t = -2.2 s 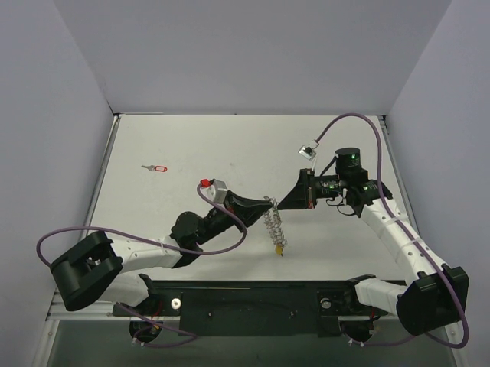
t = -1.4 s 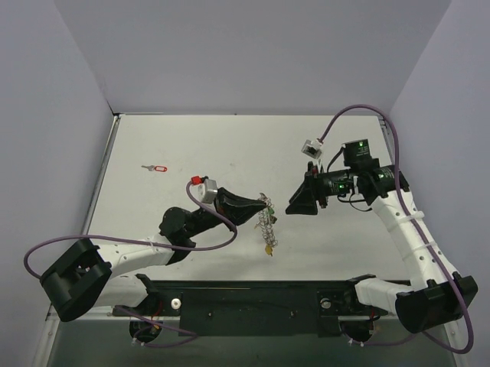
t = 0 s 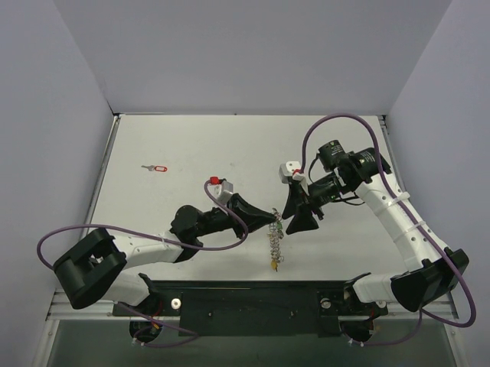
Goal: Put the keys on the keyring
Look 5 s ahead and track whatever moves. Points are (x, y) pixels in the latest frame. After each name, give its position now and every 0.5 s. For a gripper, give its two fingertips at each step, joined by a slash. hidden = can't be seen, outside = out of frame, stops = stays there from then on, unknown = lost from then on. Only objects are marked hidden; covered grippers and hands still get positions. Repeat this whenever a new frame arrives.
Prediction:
large metal keyring with tagged keys: (276, 236) (279, 232) (278, 231) (275, 232) (280, 237) (284, 243) (285, 244) (285, 244) (280, 241) (280, 228) (276, 226)
robot's left gripper: (275, 217)/(275, 217) (278, 215)/(278, 215) (277, 213)/(277, 213) (262, 199)/(265, 210) (271, 209)/(273, 222) (284, 223)/(284, 231) (287, 226)/(287, 231) (287, 228)/(287, 231) (284, 227)/(284, 227) (279, 212)/(279, 212) (276, 208)/(276, 208)
robot's right gripper: (286, 232)/(282, 218) (282, 225)/(281, 215) (279, 216)/(279, 214) (281, 221)/(281, 219) (286, 230)/(286, 228) (288, 233)/(287, 231) (288, 232)/(288, 230) (288, 232)/(288, 230) (289, 229)/(288, 221) (286, 218)/(287, 211) (286, 211)/(287, 206)

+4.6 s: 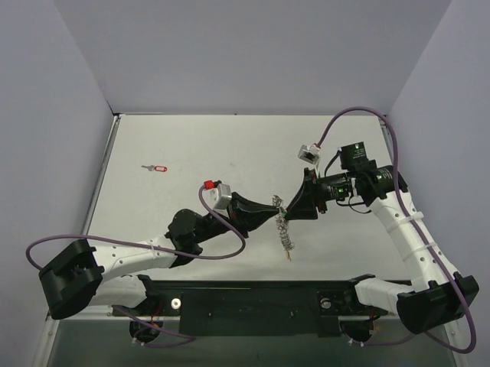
large metal keyring with tagged keys: (283, 223) (274, 227) (274, 229) (273, 232) (271, 232) (268, 231) (265, 230) (264, 226) (265, 229) (268, 232) (275, 235)
robot's right gripper: (285, 216)/(286, 210) (285, 214)/(286, 208) (289, 225)/(287, 213) (286, 217)/(284, 209) (283, 220)/(282, 215) (282, 218)/(282, 216) (278, 217)/(278, 216) (275, 215)/(275, 214) (282, 206)/(283, 201) (293, 231)/(287, 214) (286, 226)/(280, 215)

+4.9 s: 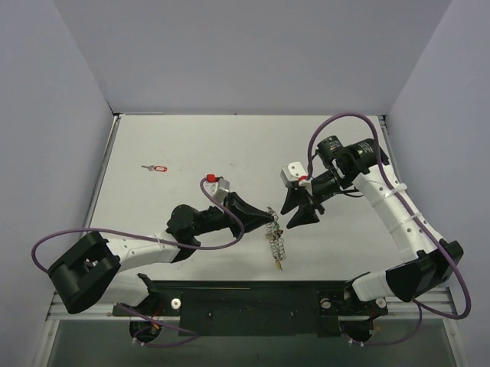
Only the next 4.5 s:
large metal keyring with tagged keys: (275, 235) (279, 234) (282, 228) (285, 221) (305, 206) (340, 183) (350, 177) stops
robot's left gripper: (273, 217)/(273, 217) (275, 218)/(275, 218) (276, 219)/(276, 219) (276, 214)/(276, 217) (244, 182)/(253, 194) (206, 188)/(221, 200) (198, 190)/(213, 201) (185, 183)/(204, 193) (160, 179)/(185, 183) (157, 177)/(183, 181)
robot's right gripper: (286, 226)/(281, 214) (282, 227)/(277, 218) (279, 225)/(277, 221) (277, 218)/(277, 216) (313, 192)/(314, 191) (359, 172)/(361, 172) (347, 157)/(353, 156) (339, 167)/(361, 164) (364, 173)/(388, 185) (369, 175)/(394, 189)

